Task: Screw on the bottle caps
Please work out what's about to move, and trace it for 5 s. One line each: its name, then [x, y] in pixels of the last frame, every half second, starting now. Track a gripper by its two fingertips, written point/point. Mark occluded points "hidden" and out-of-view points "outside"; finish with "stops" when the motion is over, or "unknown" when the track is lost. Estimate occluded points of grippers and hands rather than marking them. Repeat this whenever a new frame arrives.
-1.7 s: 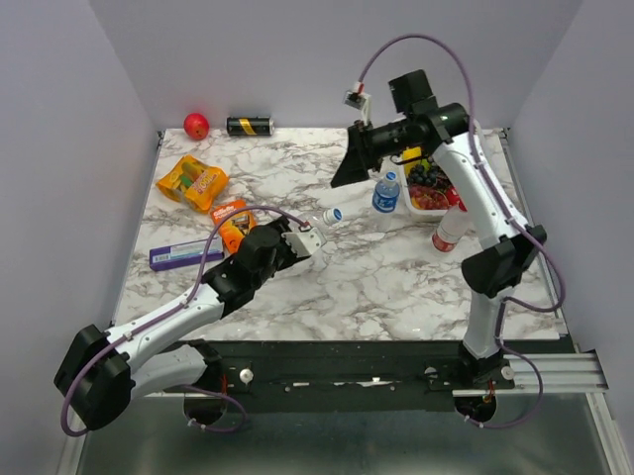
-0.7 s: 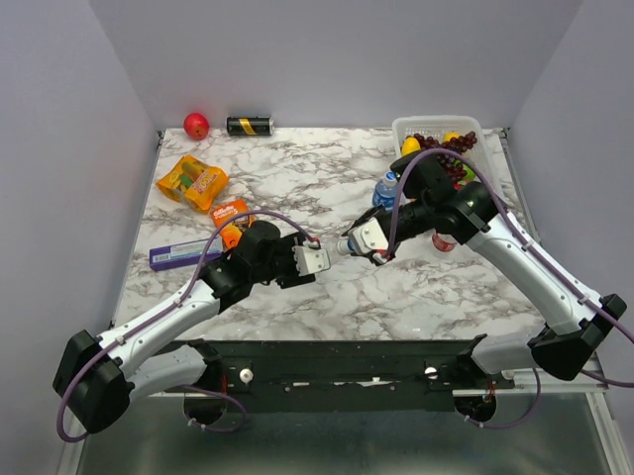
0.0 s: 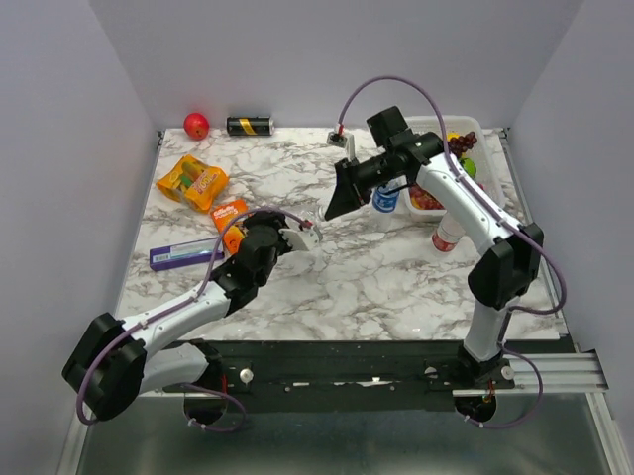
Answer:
clear unlabeled plastic bottle with cap: [295, 221] [302, 236] [309, 247] [315, 251] [314, 250] [311, 236] [314, 239] [319, 249] [318, 256] [317, 262] [311, 249]
robot's left gripper: [265, 209]/[276, 227] [258, 194]/[269, 211] [294, 251]/[299, 275] [306, 248]/[309, 272] [307, 248]/[309, 273] [276, 205]/[287, 225] [287, 211]/[288, 225] [301, 252]/[303, 276] [305, 266]/[307, 290] [308, 263]/[310, 287] [298, 250]/[304, 273]
robot's right gripper: [325, 218]/[327, 216] [322, 185]/[324, 187] [372, 259]/[365, 227] [359, 267]/[347, 243] [353, 256]/[348, 245] [334, 212]/[336, 204] [326, 204]/[326, 208] [370, 232]/[366, 204] [368, 276]/[356, 253] [360, 273]/[351, 257] [345, 250]/[341, 237]

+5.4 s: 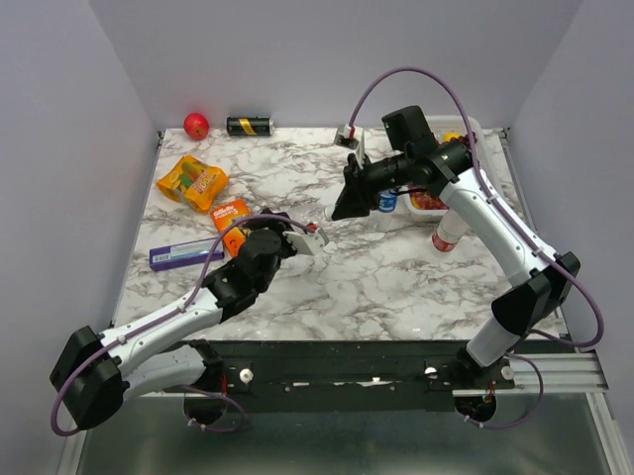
clear unlabeled plastic bottle with cap: [300, 219] [300, 213] [306, 222] [315, 236] [317, 232] [313, 230] [307, 227] [303, 221] [308, 211] [335, 226] [345, 228]
robot's left gripper: [271, 209]/[283, 228] [263, 193]/[269, 207] [275, 192]/[285, 211] [286, 228]/[294, 251] [286, 227]/[295, 249] [288, 228]/[297, 251] [280, 224]/[292, 246] [283, 225]/[297, 245] [290, 225]/[307, 243] [259, 232]/[283, 258] [255, 235]/[278, 261]
robot's right gripper: [333, 215]/[335, 208] [334, 212]/[336, 213] [345, 189]/[347, 179] [351, 238]/[344, 211] [350, 233]/[345, 213] [347, 232]/[343, 212] [334, 210]/[334, 207] [328, 211]/[328, 199] [316, 195]/[317, 187] [342, 209]/[346, 199] [347, 214]/[351, 204]

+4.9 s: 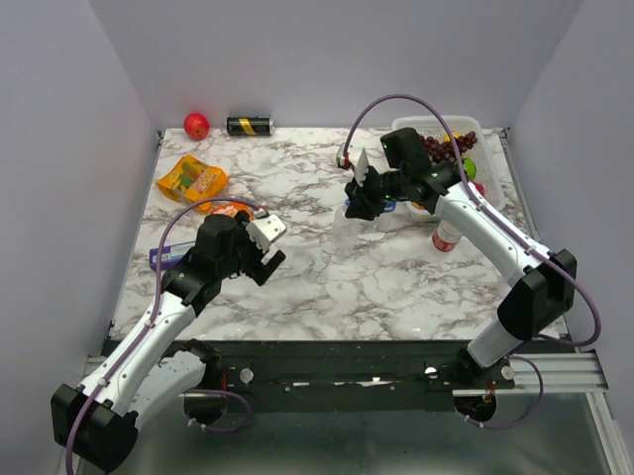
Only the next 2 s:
robot's right gripper: [346, 214]/[351, 204] [347, 215]/[352, 205] [345, 214]/[351, 203] [344, 217]/[353, 200] [355, 206]/[376, 179]

